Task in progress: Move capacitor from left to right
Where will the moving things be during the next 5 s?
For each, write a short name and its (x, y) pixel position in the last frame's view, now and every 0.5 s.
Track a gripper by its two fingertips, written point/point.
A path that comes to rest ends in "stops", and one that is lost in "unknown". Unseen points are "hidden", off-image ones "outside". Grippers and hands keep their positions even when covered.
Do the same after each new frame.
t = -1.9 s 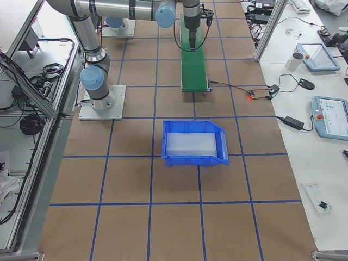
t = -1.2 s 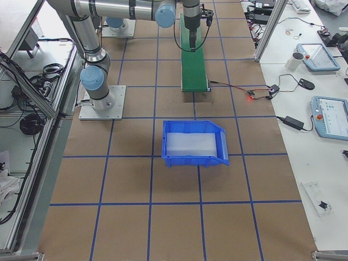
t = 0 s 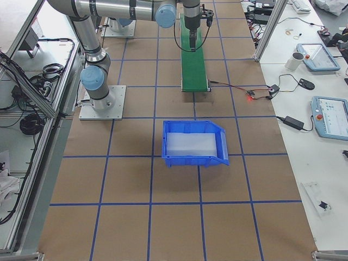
robot's left gripper: outside outside outside outside outside outside/(182, 1) outside/(180, 3) outside/(180, 3) outside/(178, 2) outside outside

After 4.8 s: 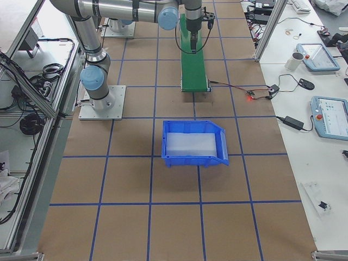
robot's left gripper: outside outside (189, 6)/(190, 8) (187, 13)/(188, 15) (189, 15)/(189, 17) (187, 16)/(187, 18) (187, 19)/(187, 21) (185, 17)/(185, 22) (190, 3)/(191, 9) outside outside
robot's right gripper: (195, 43)/(194, 54) (196, 43)/(194, 54) (196, 44)/(194, 54) (196, 44)/(194, 54) (196, 44)/(195, 54) (196, 44)/(194, 54) (196, 44)/(194, 54) (196, 44)/(194, 54) (196, 44)/(194, 55) (196, 47)/(194, 58) (194, 50)/(193, 61)

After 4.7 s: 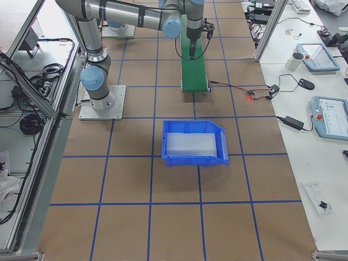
robot's left gripper: outside outside outside outside outside/(188, 3) outside/(184, 3) outside stops
robot's right gripper: (194, 49)/(192, 60) (196, 51)/(194, 62) (195, 53)/(193, 64) (194, 51)/(193, 62) (194, 51)/(193, 62) (196, 53)/(195, 64) (196, 53)/(196, 64) (195, 52)/(195, 63) (194, 54)/(194, 65) (193, 56)/(193, 67) (193, 57)/(192, 68)

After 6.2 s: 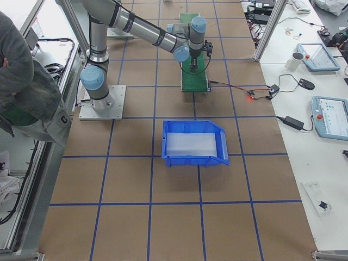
small dark capacitor: (194, 67) (196, 74) (198, 80) (196, 99) (193, 122) (193, 136) (194, 144) stops
robot's right gripper: (192, 65)/(192, 69) (197, 64)/(197, 68) (198, 76)/(198, 81) (194, 98)/(194, 103) (191, 120)/(190, 125) (193, 136)/(193, 142) (192, 142)/(192, 148) (196, 141)/(196, 147) (199, 137)/(200, 146) (203, 130)/(204, 145) (209, 114)/(210, 129)

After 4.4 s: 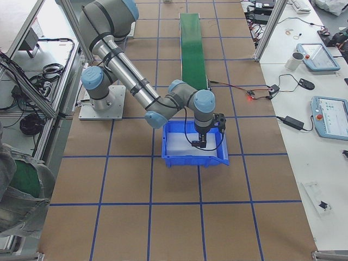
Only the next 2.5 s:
robot's right gripper: (202, 132)/(202, 146) (207, 121)/(209, 136) (210, 85)/(211, 99) (206, 49)/(205, 62) (201, 38)/(200, 49) (196, 41)/(196, 53)

